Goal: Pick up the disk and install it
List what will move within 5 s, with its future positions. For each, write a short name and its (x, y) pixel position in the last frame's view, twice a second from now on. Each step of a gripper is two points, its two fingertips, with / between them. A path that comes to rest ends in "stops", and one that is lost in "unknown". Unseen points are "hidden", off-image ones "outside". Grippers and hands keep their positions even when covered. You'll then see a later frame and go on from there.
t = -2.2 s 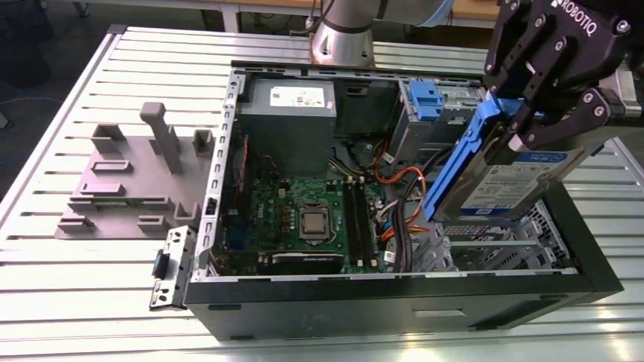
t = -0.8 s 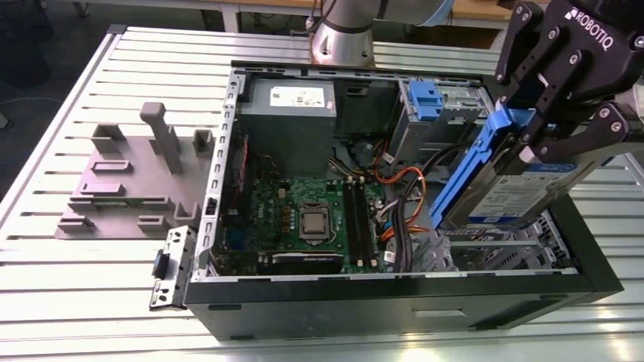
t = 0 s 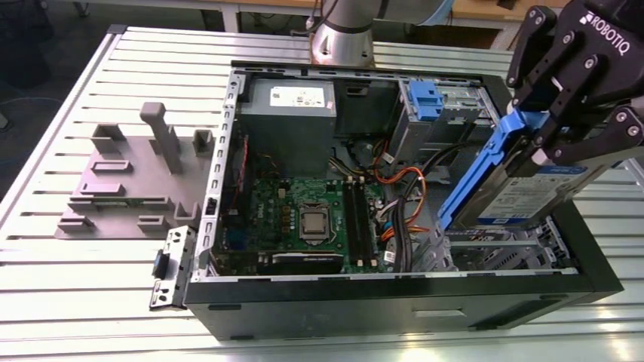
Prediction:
hard disk in blue caddy: (529, 174) (533, 176) (536, 178) (539, 179) (539, 182) (538, 183) (537, 185) (536, 185) stops
gripper: (505, 145)/(517, 170) (510, 147)/(522, 172) (515, 148)/(528, 173) (516, 150)/(529, 175) (515, 153)/(528, 177) (513, 156)/(526, 180) (512, 157)/(525, 181) (512, 158)/(524, 182) (510, 159)/(522, 183) stops

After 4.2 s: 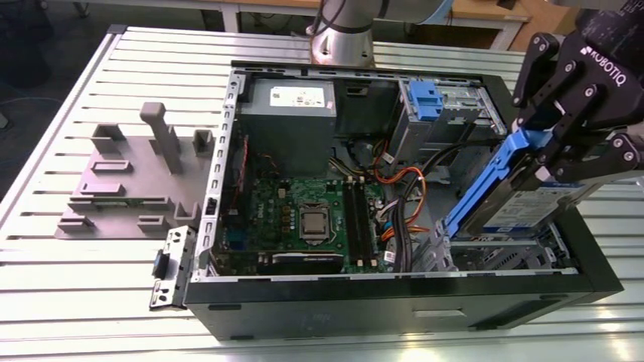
hard disk in blue caddy: (534, 187) (533, 188) (532, 189) (531, 190) (530, 191) (529, 192) (527, 194) (525, 196) (522, 198) stops
gripper: (510, 160)/(522, 184) (509, 161)/(520, 186) (507, 163)/(519, 187) (507, 164)/(518, 188) (506, 164)/(518, 188) (505, 166)/(516, 190) (504, 168)/(515, 193) (502, 171)/(513, 195) (500, 174)/(511, 198) (499, 176)/(510, 200) (498, 178)/(508, 202)

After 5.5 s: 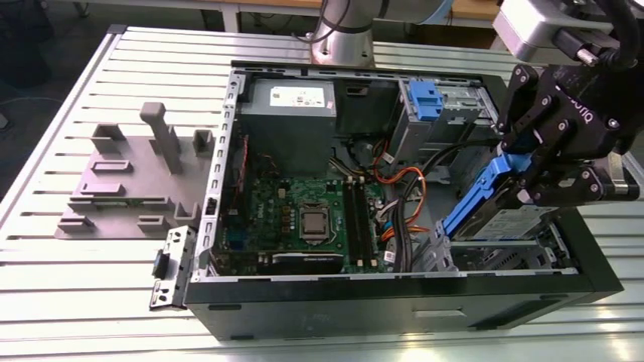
hard disk in blue caddy: (517, 203) (516, 205) (514, 206) (513, 207) (512, 208) (511, 209) (510, 211) (509, 212) stops
gripper: (496, 180)/(507, 204) (495, 182)/(505, 206) (494, 184)/(504, 207) (493, 185)/(503, 209) (491, 187)/(501, 211) (490, 189)/(500, 213) (490, 190)/(499, 213) (489, 190)/(499, 214) (487, 192)/(497, 216) stops

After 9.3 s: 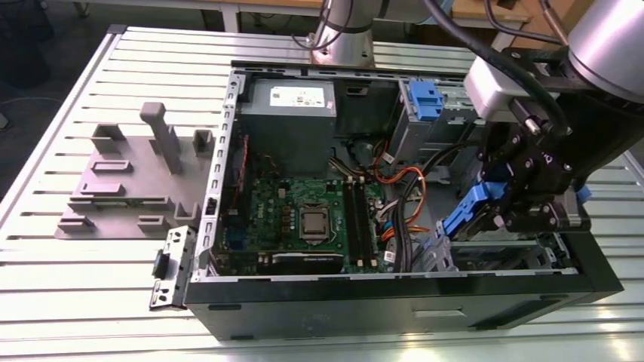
hard disk in blue caddy: (498, 222) (497, 223) (496, 224) (495, 224) (494, 225) (494, 226) (494, 226) (493, 226) (489, 230) (481, 240) (477, 243)

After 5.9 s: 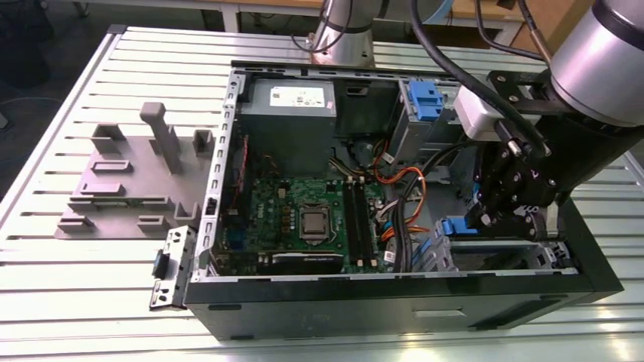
gripper: (473, 219)/(476, 226) (473, 224)/(473, 225) (472, 225)/(472, 225) (472, 225)/(472, 225) (473, 223)/(474, 224) (476, 221)/(476, 222) (477, 220)/(477, 221) (483, 220)/(483, 221) (490, 220)/(490, 221) (498, 220)/(498, 221) (499, 220)/(500, 221)

